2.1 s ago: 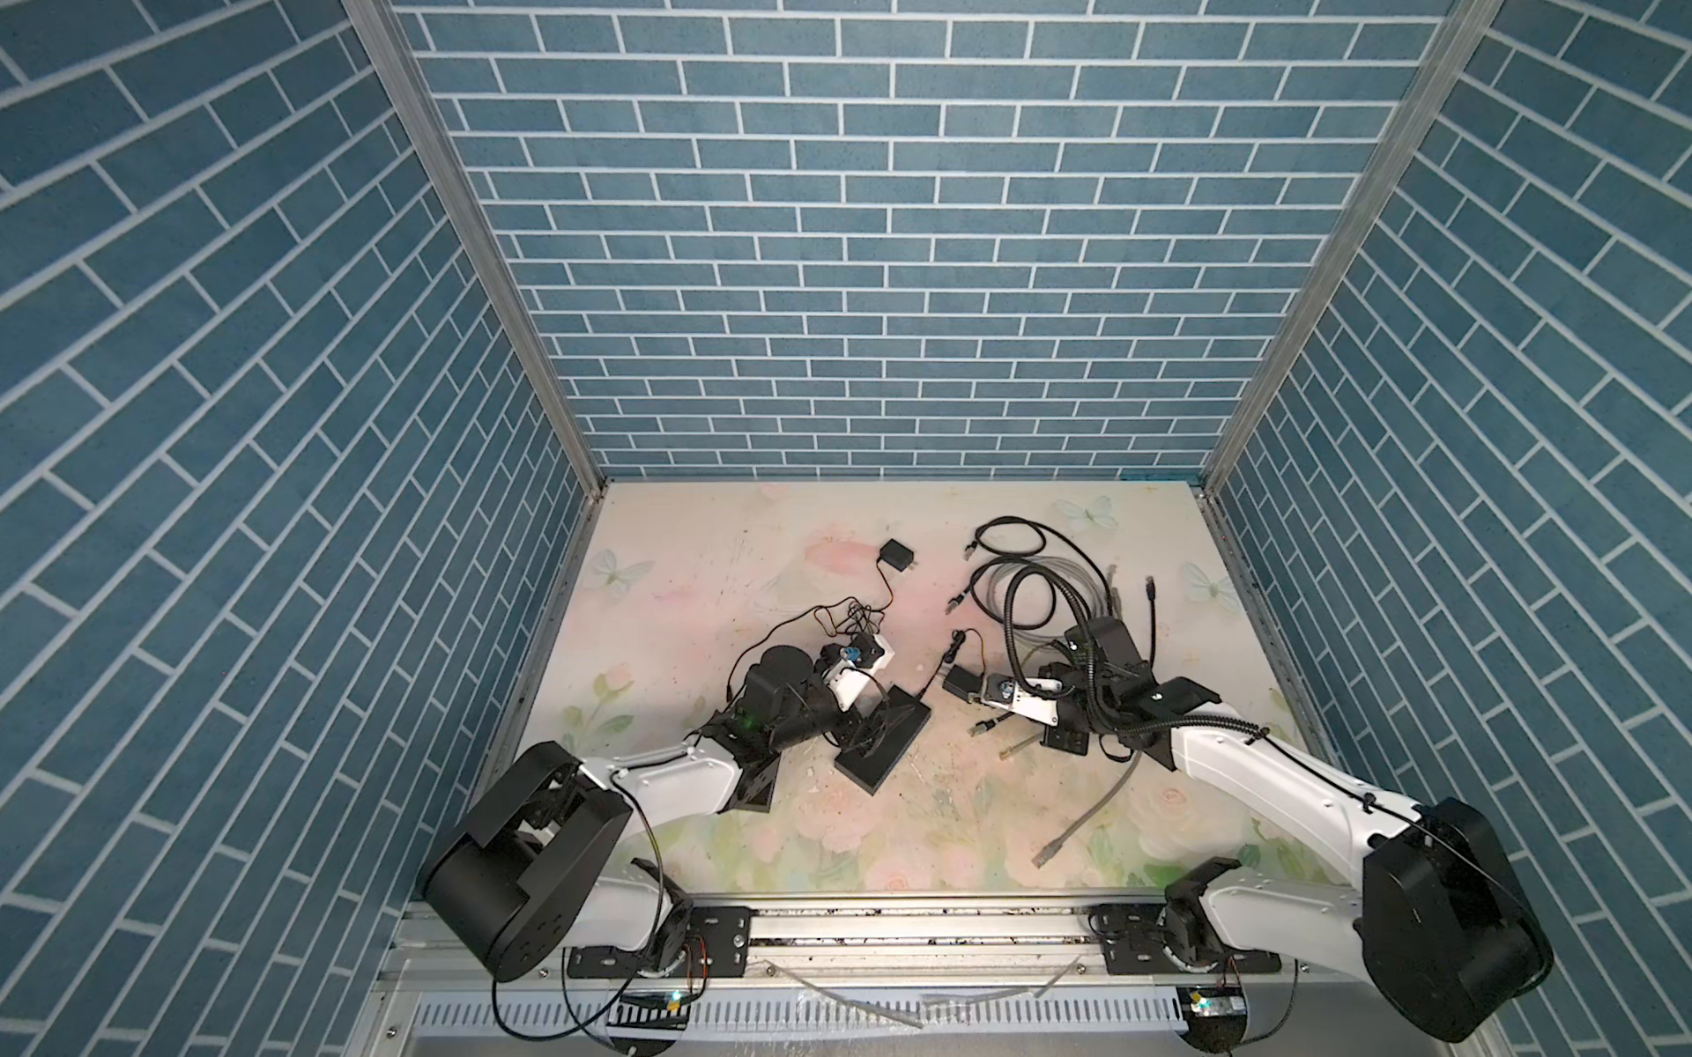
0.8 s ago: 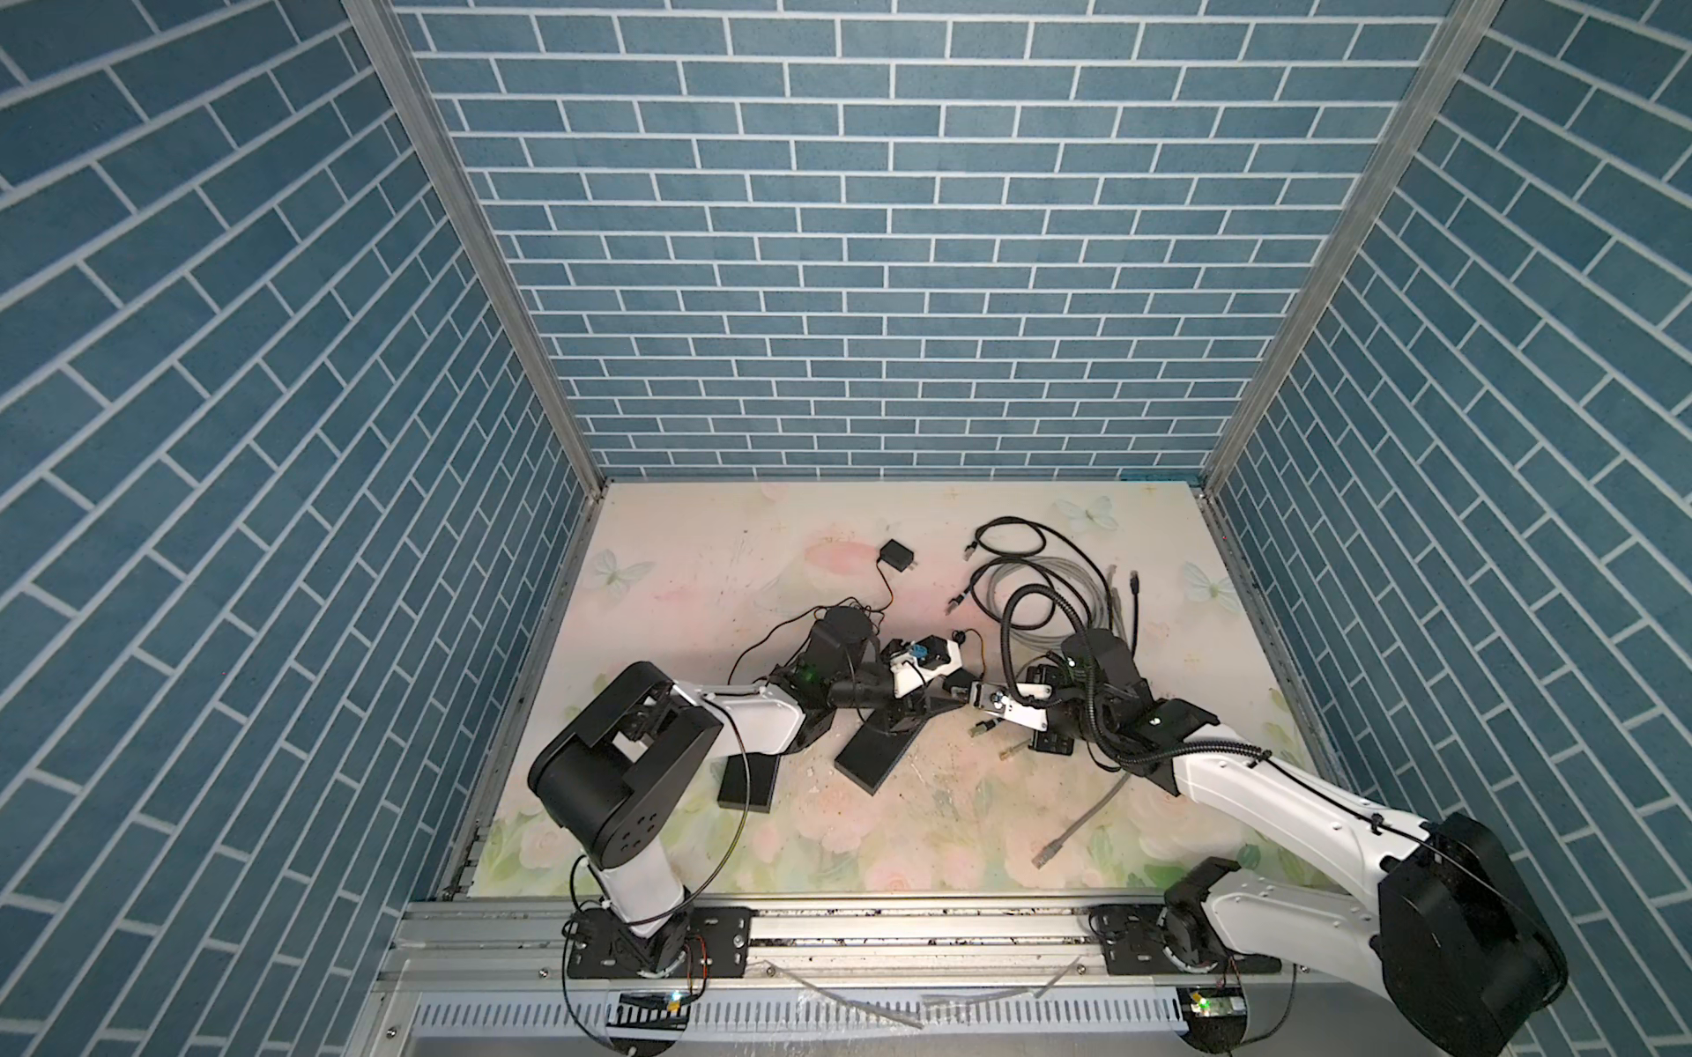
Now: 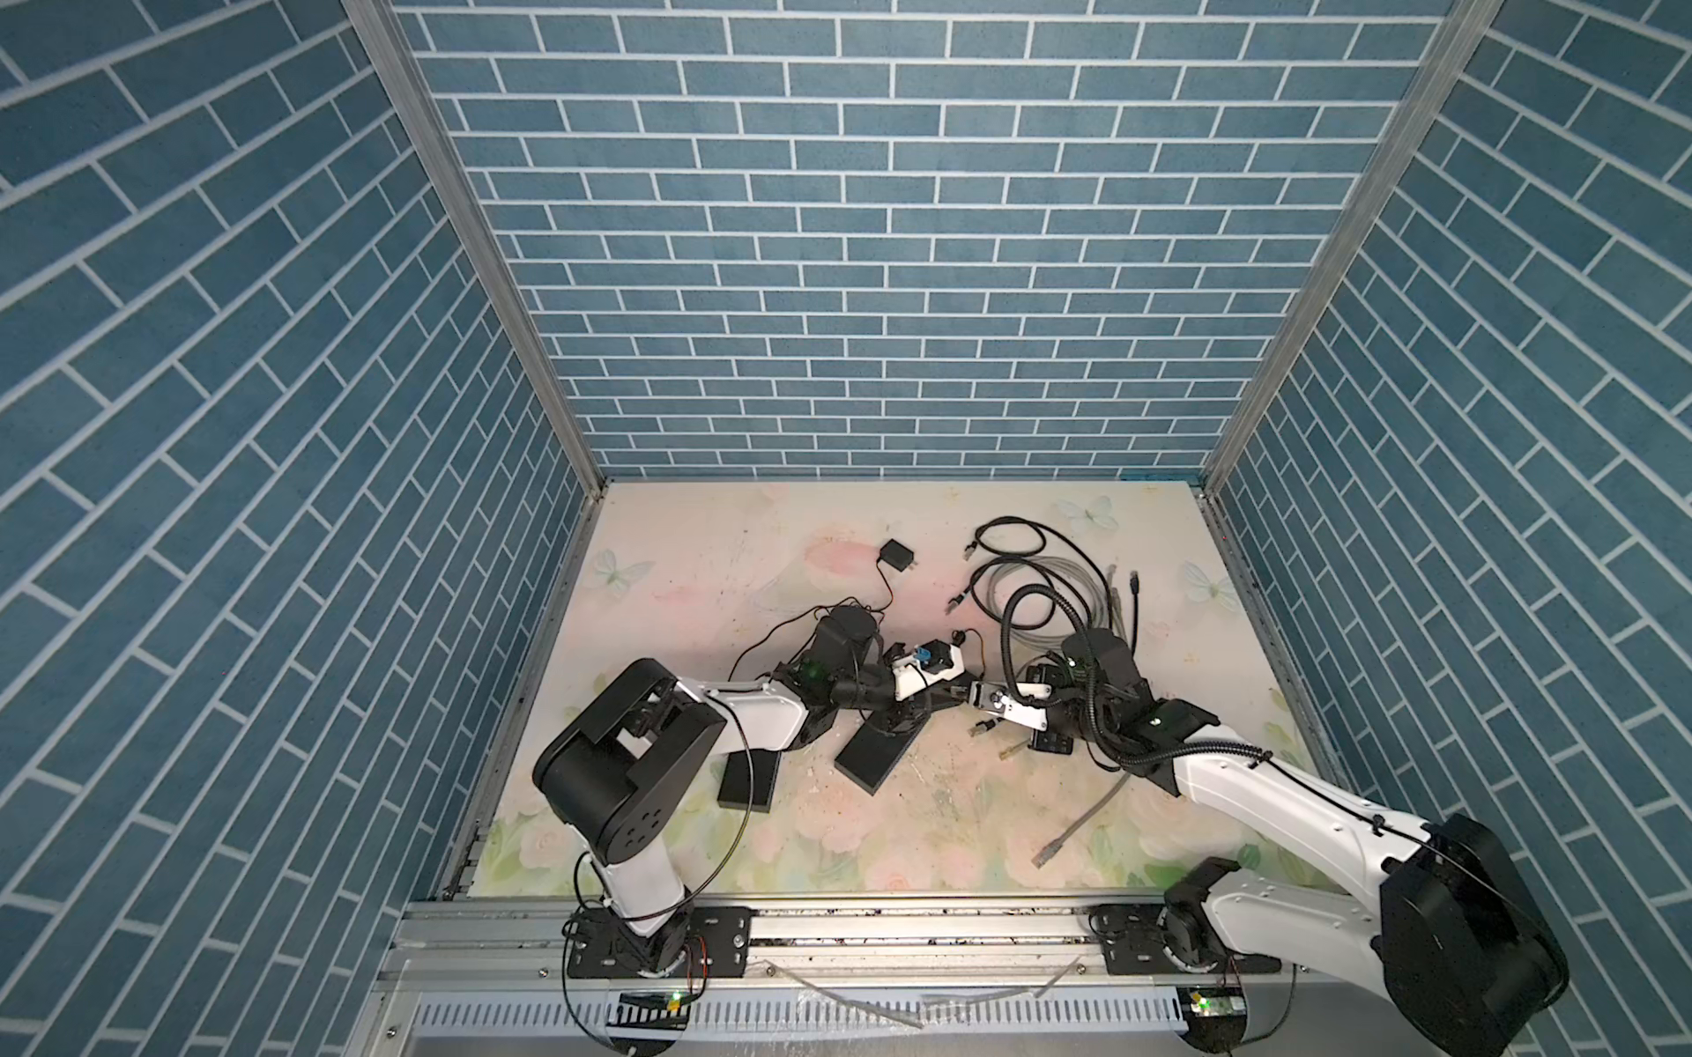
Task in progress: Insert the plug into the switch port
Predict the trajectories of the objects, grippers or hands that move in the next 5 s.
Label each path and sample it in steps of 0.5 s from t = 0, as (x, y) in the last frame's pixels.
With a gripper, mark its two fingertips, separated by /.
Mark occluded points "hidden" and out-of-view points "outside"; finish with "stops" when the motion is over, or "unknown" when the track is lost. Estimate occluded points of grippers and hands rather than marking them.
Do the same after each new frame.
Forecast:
short black ethernet cable: (1121, 708) (1121, 708) (1114, 710) (1113, 711) (1113, 711) (1111, 713) (1110, 716) (1094, 729) (1083, 735) (1075, 739) (1068, 741)
robot's left gripper: (957, 684)/(961, 702) (959, 689)/(960, 699) (958, 698)/(959, 708) (959, 704)/(960, 714) (959, 704)/(960, 714) (959, 703)/(960, 712) (936, 687)/(945, 714) (880, 668)/(911, 697) (878, 679)/(911, 698) stops
robot's right gripper: (1002, 700)/(1002, 699) (993, 712)/(995, 697) (976, 718)/(980, 699) (971, 716)/(973, 703) (969, 716)/(972, 699) (969, 714)/(970, 707) (966, 701)/(968, 694) (951, 729)/(952, 723) (950, 742)/(952, 737) (940, 735)/(943, 730) (935, 730)/(937, 725)

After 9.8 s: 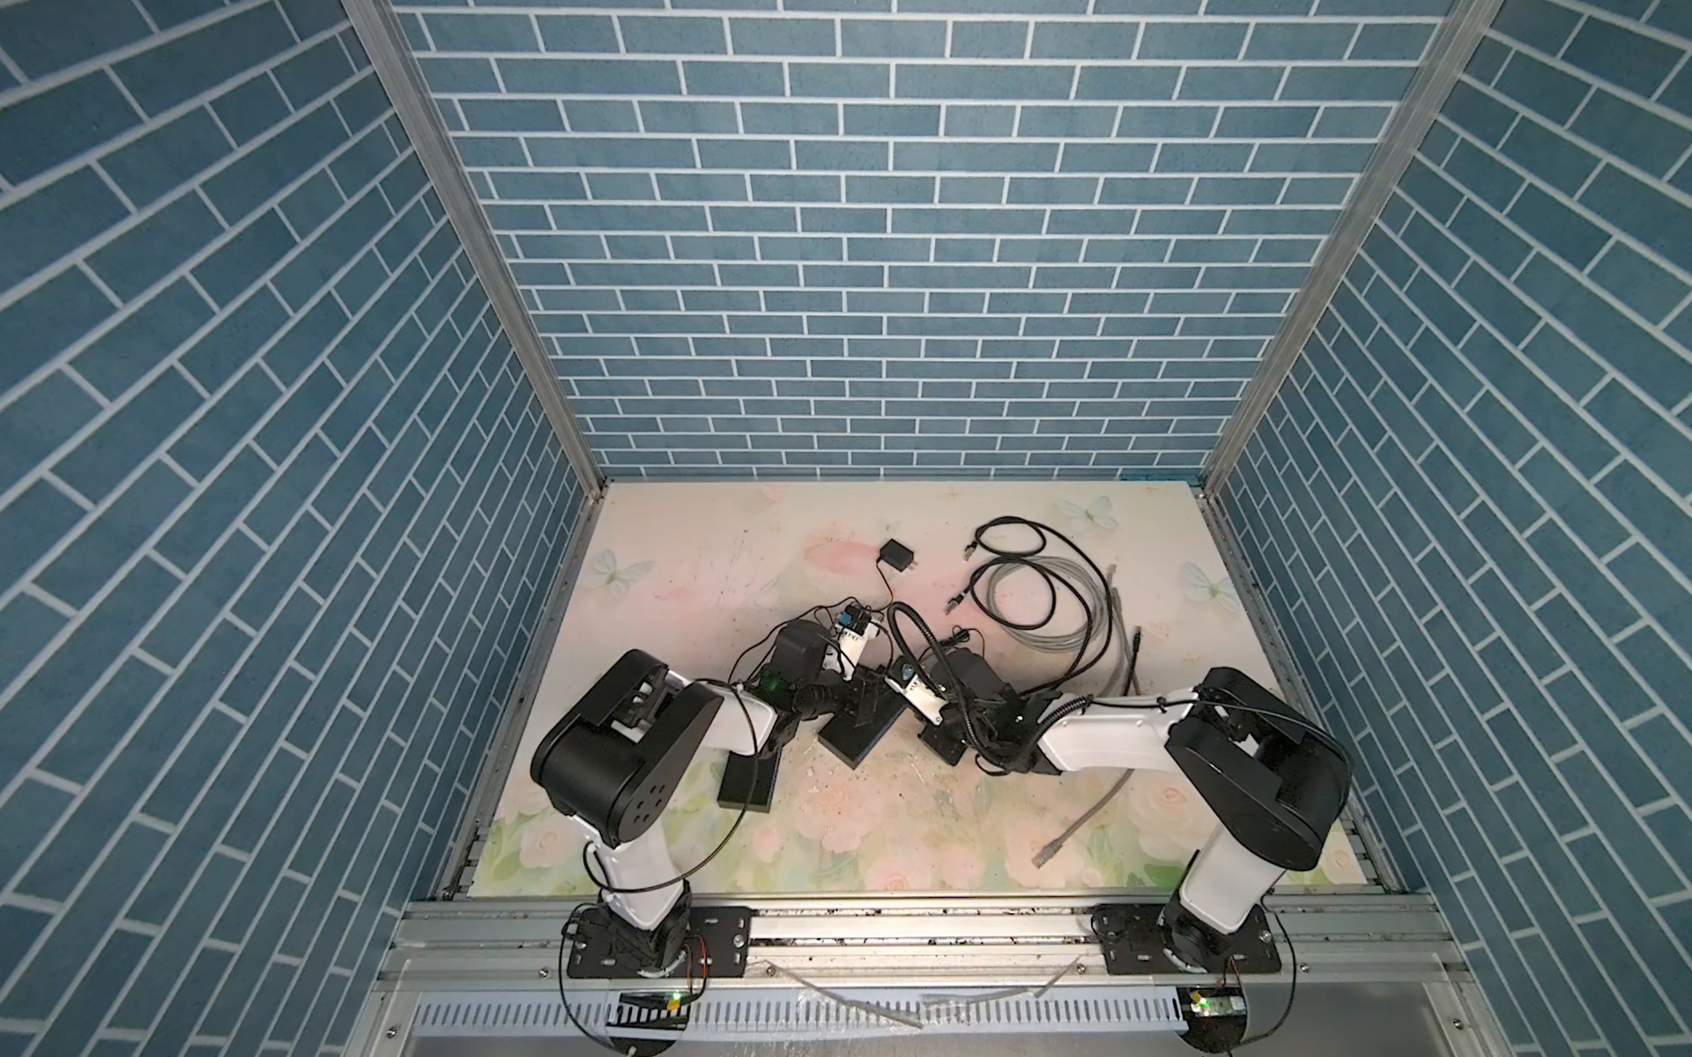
robot's left gripper: (878, 678)/(901, 690) (872, 670)/(896, 682) (871, 669)/(897, 679) (866, 669)/(896, 679) (852, 650)/(900, 671) (833, 644)/(886, 668) (810, 654)/(866, 678) (806, 652)/(862, 677) (803, 655)/(860, 680) stops
robot's right gripper: (918, 715)/(921, 710) (911, 704)/(914, 699) (917, 702)/(920, 697) (918, 698)/(928, 681) (945, 680)/(957, 658) (1012, 724)/(1016, 698) (1042, 792)/(1041, 766) (1061, 841)/(1055, 813) (1061, 855)/(1053, 829) (1062, 853)/(1052, 828) (1050, 848)/(1048, 843)

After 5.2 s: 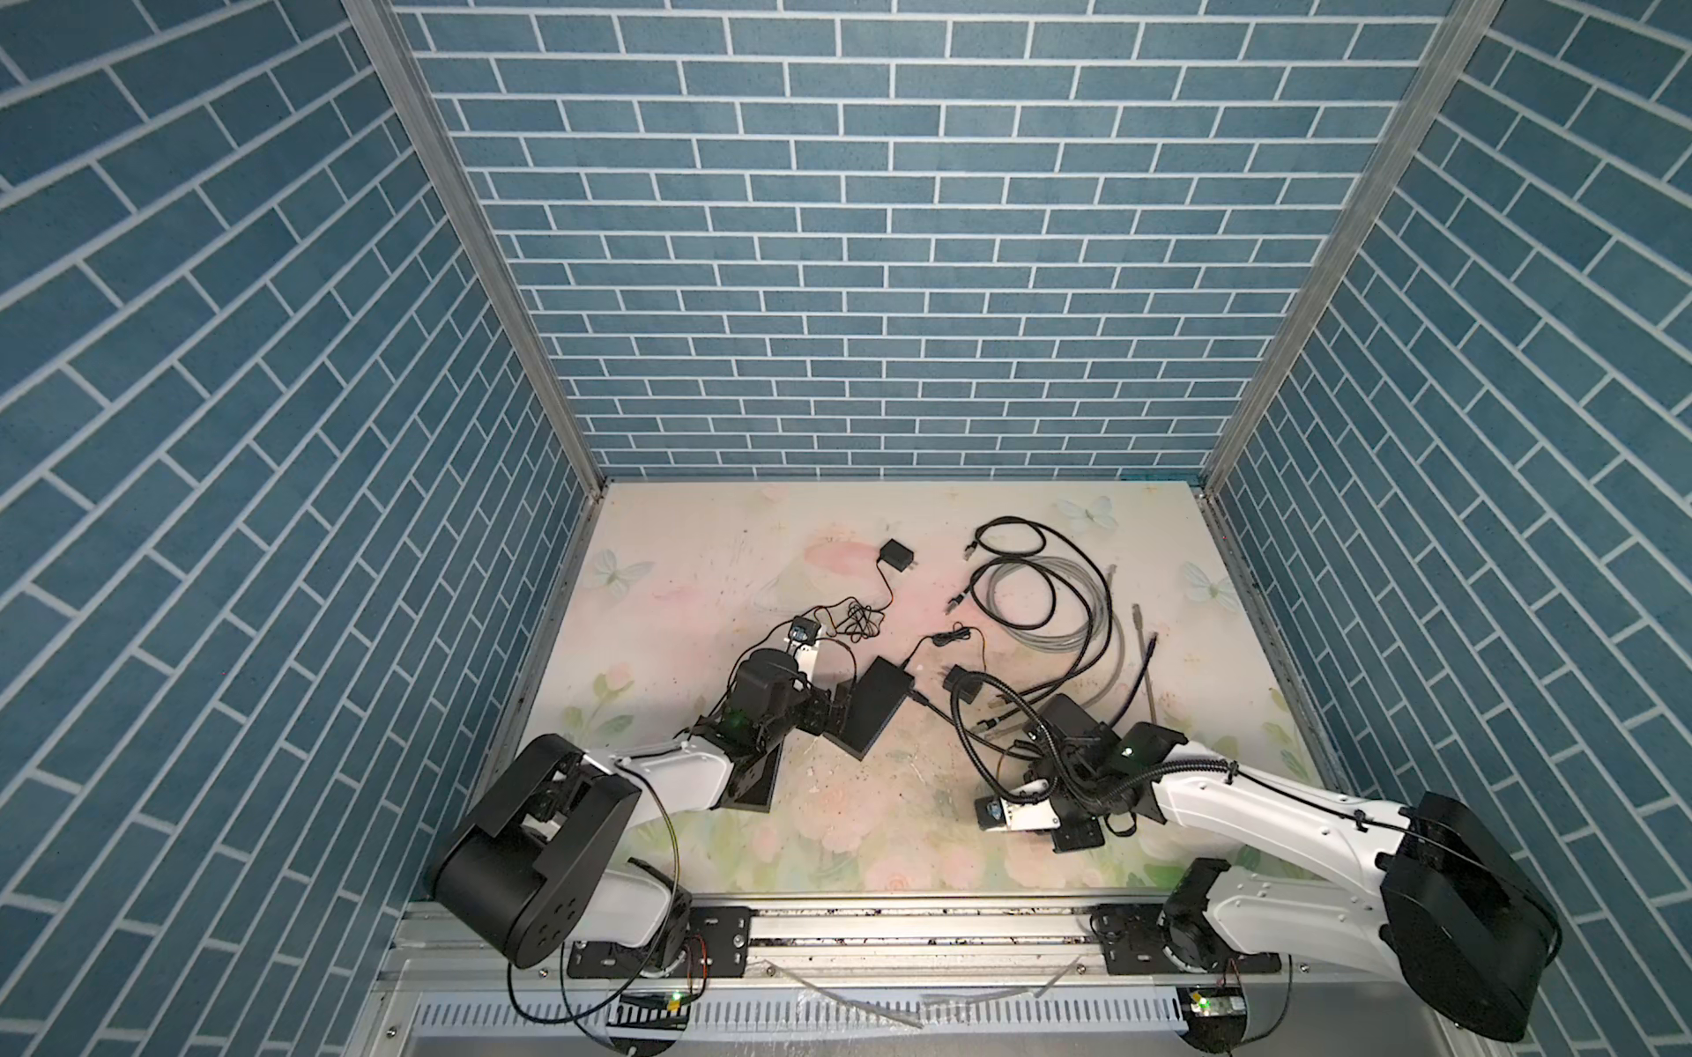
grey ethernet cable: (1137, 740) (1100, 732) (1074, 725) (1062, 724) (1060, 724) stops
robot's left gripper: (794, 662)/(852, 683) (799, 653)/(856, 673) (826, 657)/(875, 675) (841, 660)/(883, 675) (845, 665)/(883, 677) (854, 672)/(892, 685) (854, 670)/(891, 683) (851, 659)/(891, 675) (847, 671)/(885, 687) stops
robot's right gripper: (1031, 828)/(1029, 823) (975, 750)/(976, 745) (951, 731)/(953, 728) (926, 730)/(928, 727) (920, 725)/(922, 721) (907, 709)/(910, 706) (906, 708)/(908, 705) (910, 709)/(913, 706) (913, 723)/(916, 720) (903, 720)/(906, 717) (903, 711)/(906, 708)

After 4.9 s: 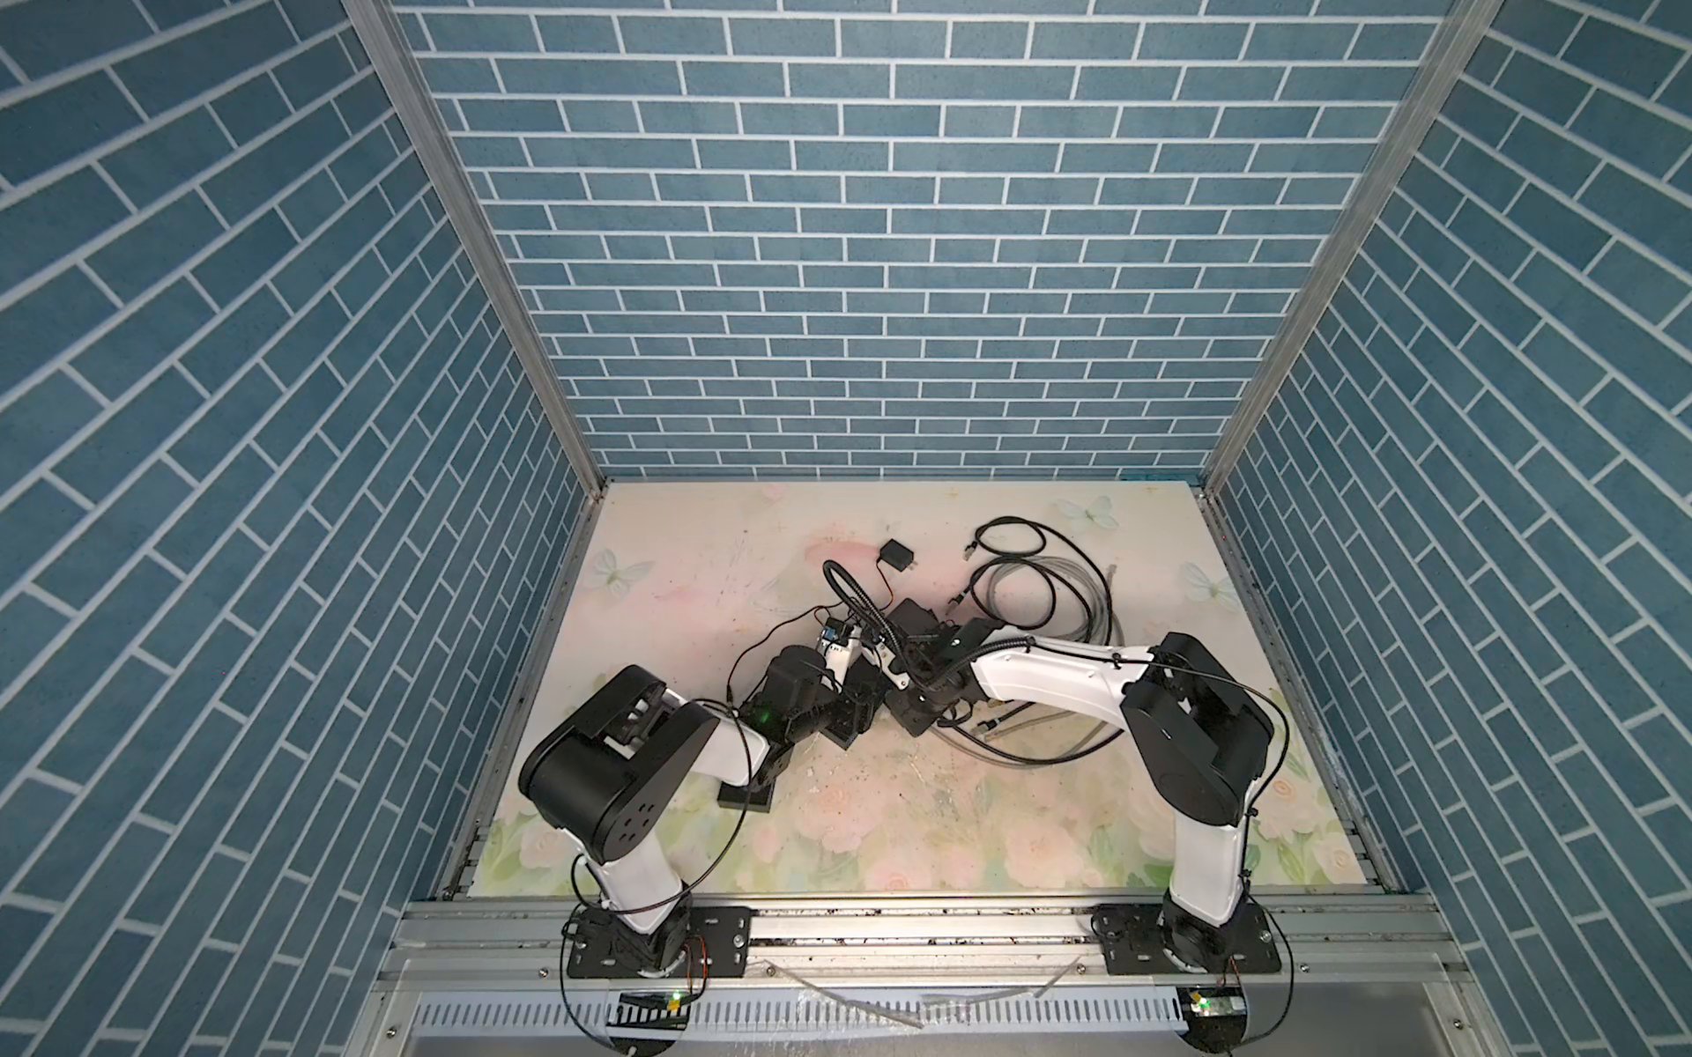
robot's right gripper: (904, 711)/(907, 709) (899, 711)/(901, 708) (896, 709)/(899, 707) (892, 704)/(895, 701) (891, 702)/(893, 699) (890, 699)/(892, 695) (880, 691)/(882, 688) (879, 683)/(881, 680) (899, 701)/(901, 698) stops

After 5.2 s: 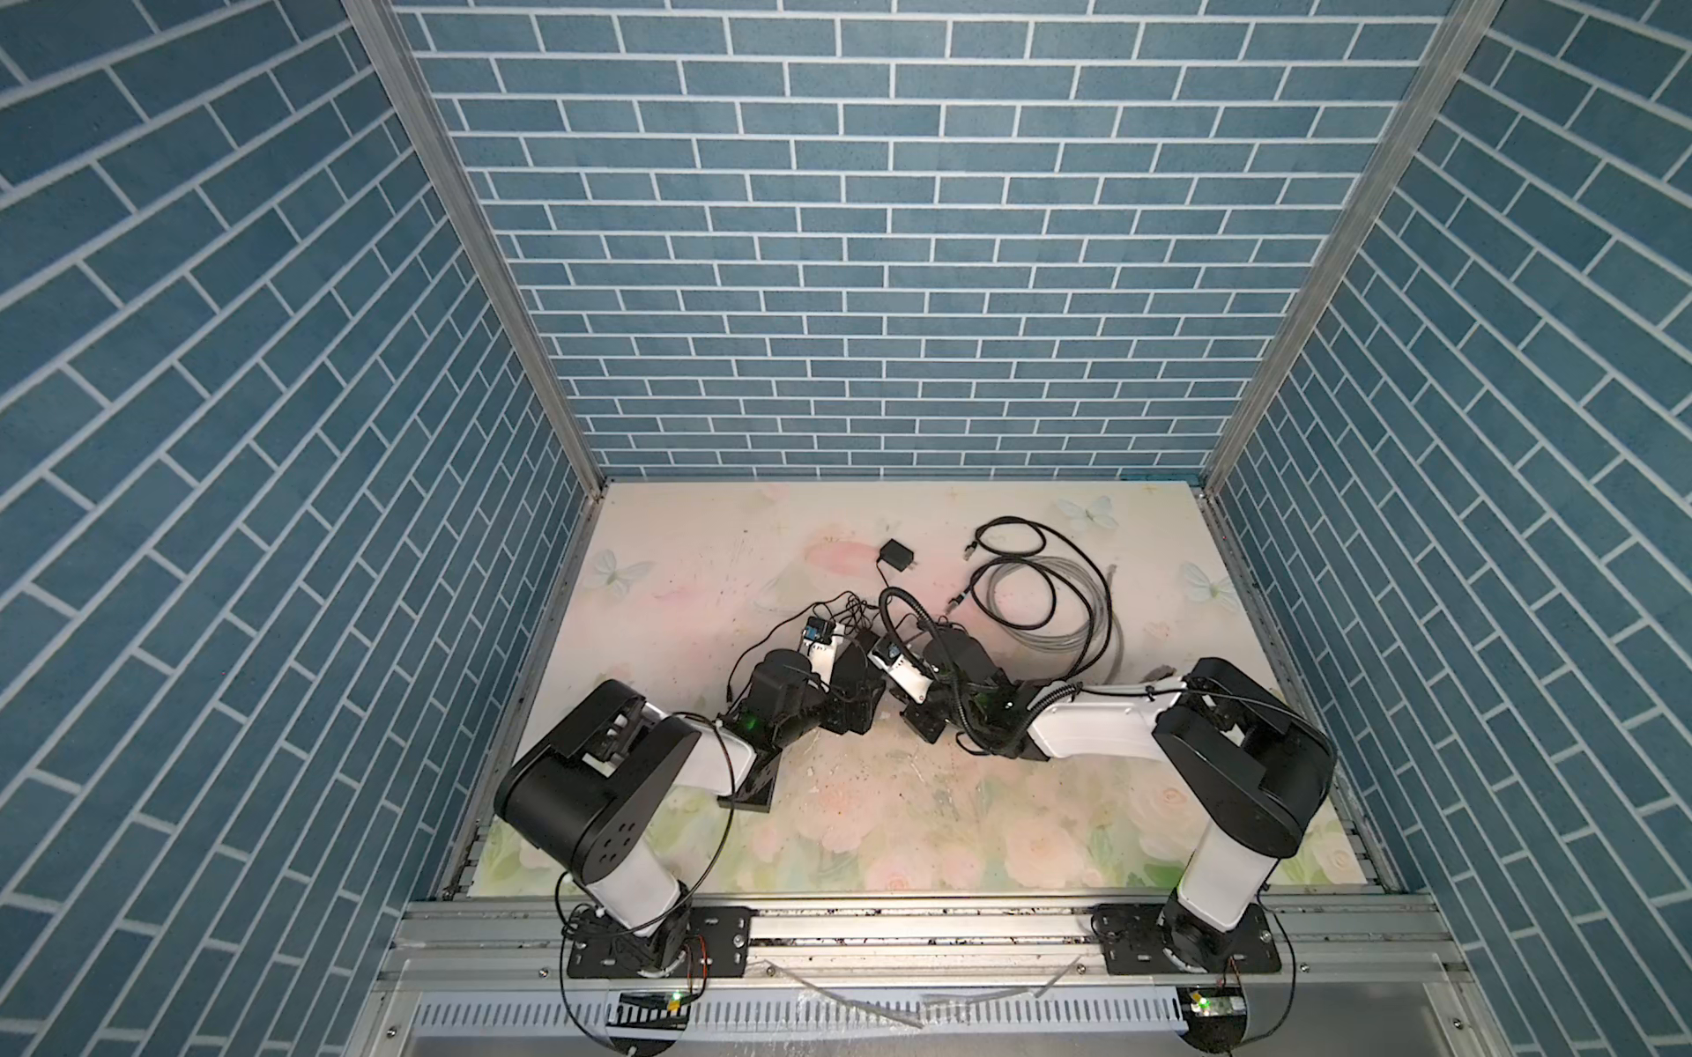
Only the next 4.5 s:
robot's left gripper: (831, 668)/(883, 685) (820, 646)/(875, 660) (807, 627)/(865, 640) (792, 623)/(853, 630) (794, 632)/(855, 648) (795, 634)/(855, 650) (796, 635)/(855, 651) (799, 636)/(858, 654) (830, 635)/(881, 664) (880, 660)/(916, 707)
robot's right gripper: (893, 691)/(896, 687) (895, 698)/(898, 693) (903, 713)/(913, 698) (999, 636)/(1008, 621) (1013, 685)/(1017, 672) (1016, 697)/(1020, 684) (1020, 705)/(1023, 693) (1017, 659)/(1018, 658) (994, 664)/(994, 663) (966, 674)/(966, 673)

